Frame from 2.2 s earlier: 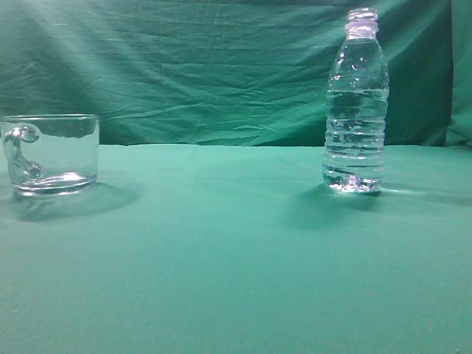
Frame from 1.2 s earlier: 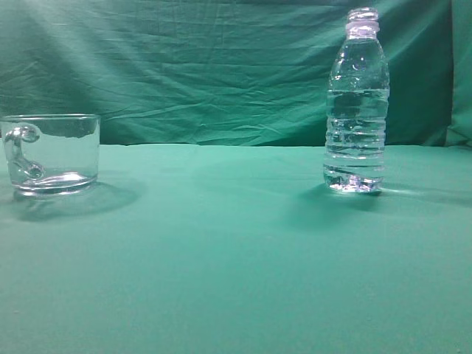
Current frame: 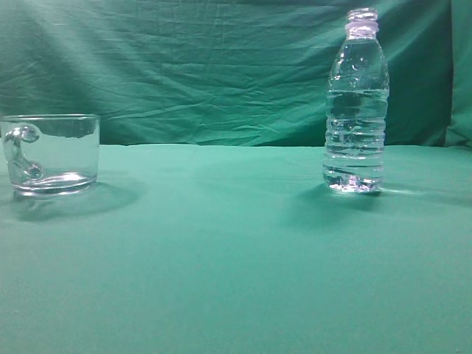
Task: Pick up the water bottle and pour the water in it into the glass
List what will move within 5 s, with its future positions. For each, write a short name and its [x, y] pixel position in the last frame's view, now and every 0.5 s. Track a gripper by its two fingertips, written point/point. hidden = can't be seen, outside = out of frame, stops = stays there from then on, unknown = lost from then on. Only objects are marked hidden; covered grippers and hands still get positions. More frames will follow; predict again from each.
clear plastic water bottle: [357, 105] [357, 105] [357, 105] [357, 105] [357, 105] [357, 105] [353, 104] [350, 104] [302, 90] [243, 73] [184, 56]
robot's right gripper: outside [419, 16]/[466, 19] [352, 68]/[407, 69] [352, 63]/[406, 67] [347, 98]/[400, 103] [331, 102]/[383, 110] [311, 108]/[354, 115] [317, 112]/[346, 116] [302, 87]/[326, 89] [248, 37]/[268, 34] [172, 61]/[187, 49]

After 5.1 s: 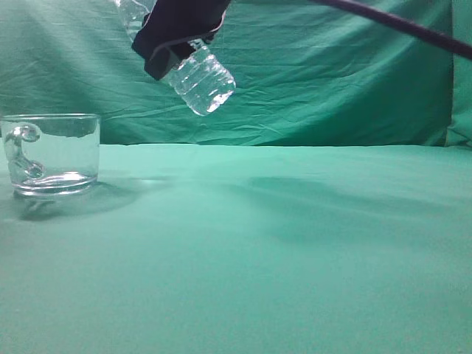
clear plastic water bottle: [170, 52] [143, 70] [126, 75] [126, 74] [134, 75] [136, 75] [141, 66] [158, 50] [246, 14] [321, 5] [378, 17]
robot's right gripper: [157, 67]/[172, 55] [128, 93]/[137, 75] [127, 95]/[125, 73] [132, 95]/[127, 72] [140, 94]/[134, 72] [140, 94]/[134, 72] [138, 94]/[136, 72] [137, 57]/[157, 49] outside outside outside

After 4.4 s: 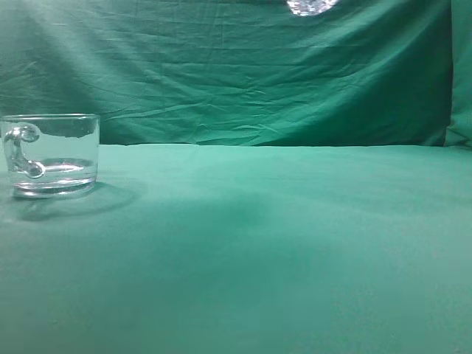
clear plastic water bottle: [311, 4] [374, 15] [393, 25] [396, 25] [394, 46] [374, 90] [364, 102] [368, 104] stops
robot's right gripper: outside outside [354, 6]/[380, 8] outside [385, 35]/[411, 36] [339, 102]/[362, 103] [330, 113]/[352, 114] [323, 80]/[366, 83] outside outside outside

